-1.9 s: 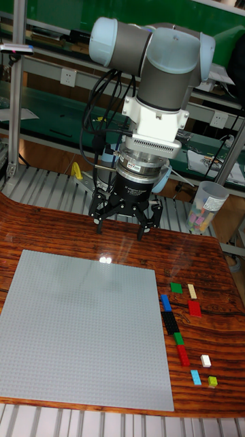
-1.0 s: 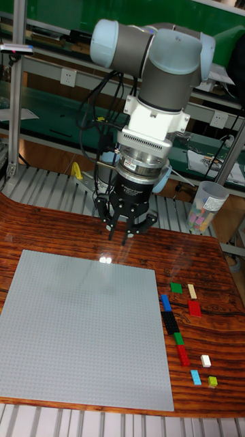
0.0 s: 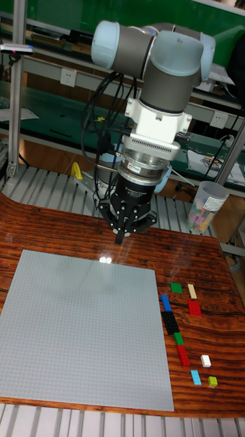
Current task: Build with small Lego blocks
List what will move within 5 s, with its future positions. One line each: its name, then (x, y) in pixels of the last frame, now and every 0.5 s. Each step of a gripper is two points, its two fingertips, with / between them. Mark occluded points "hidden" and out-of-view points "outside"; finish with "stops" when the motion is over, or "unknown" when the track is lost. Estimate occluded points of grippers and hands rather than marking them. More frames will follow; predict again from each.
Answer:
black two-finger gripper: (117, 243)/(120, 244) (126, 251)/(130, 252) (132, 255)/(137, 256) (135, 253)/(140, 254) (138, 252)/(144, 252) (139, 257)/(146, 257) (140, 266)/(147, 267) (140, 273)/(148, 274) (140, 275)/(150, 276) (148, 286)/(159, 287) (155, 296)/(168, 297)

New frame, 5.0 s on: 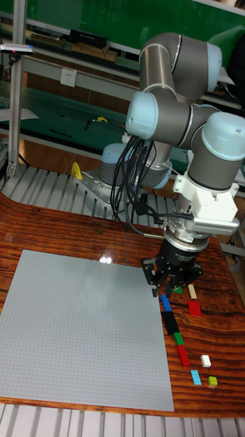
black two-finger gripper: (155, 296)/(168, 297) (160, 307)/(175, 307) (163, 316)/(179, 316) (163, 321)/(180, 321) (163, 321)/(180, 321) (161, 315)/(179, 316) (159, 310)/(178, 310) (160, 306)/(180, 307) (160, 309)/(181, 310) (161, 311)/(182, 312) (163, 316)/(185, 317)

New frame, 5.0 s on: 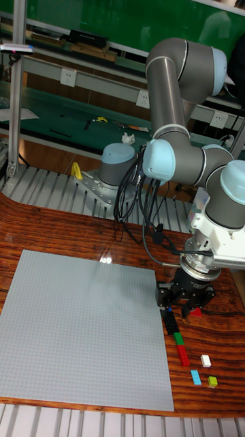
black two-finger gripper: (163, 316)/(185, 317) (165, 320)/(187, 319) (165, 323)/(187, 321) (163, 326)/(186, 323) (163, 326)/(186, 323) (163, 326)/(186, 324) (163, 326)/(186, 323) (163, 324)/(185, 322) (163, 326)/(184, 324) (162, 328)/(183, 326) (162, 327)/(181, 325)

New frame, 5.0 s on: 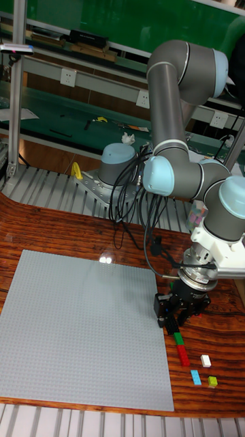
narrow green Lego brick: (179, 339) (179, 339) (179, 339) (179, 339) (181, 342) stops
long red Lego brick: (183, 355) (183, 355) (183, 355) (183, 355) (184, 359) stops
black two-finger gripper: (162, 327)/(181, 325) (163, 326)/(182, 324) (163, 326)/(180, 325) (164, 326)/(177, 326) (175, 322)/(180, 322) (179, 321)/(181, 321) (178, 323)/(180, 323) (176, 325)/(180, 325) (172, 323)/(183, 324) (168, 322)/(186, 322) (163, 320)/(190, 321)

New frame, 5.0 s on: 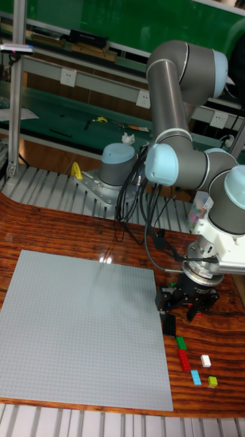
black two-finger gripper: (163, 320)/(190, 321) (161, 320)/(189, 323) (159, 321)/(188, 325) (156, 321)/(186, 328) (157, 320)/(187, 327) (158, 319)/(188, 326) (159, 319)/(189, 326) (162, 319)/(192, 327) (164, 320)/(194, 328) (164, 320)/(192, 328) (163, 321)/(191, 329)

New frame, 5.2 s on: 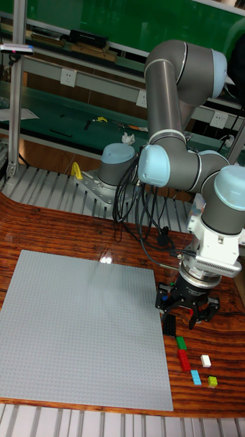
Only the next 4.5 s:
black two-finger gripper: (163, 321)/(191, 329) (163, 322)/(190, 329) (163, 323)/(190, 329) (164, 323)/(190, 329) (161, 323)/(187, 329) (159, 322)/(185, 328) (158, 322)/(184, 327) (158, 321)/(183, 327) (158, 321)/(183, 327) (159, 322)/(184, 328)

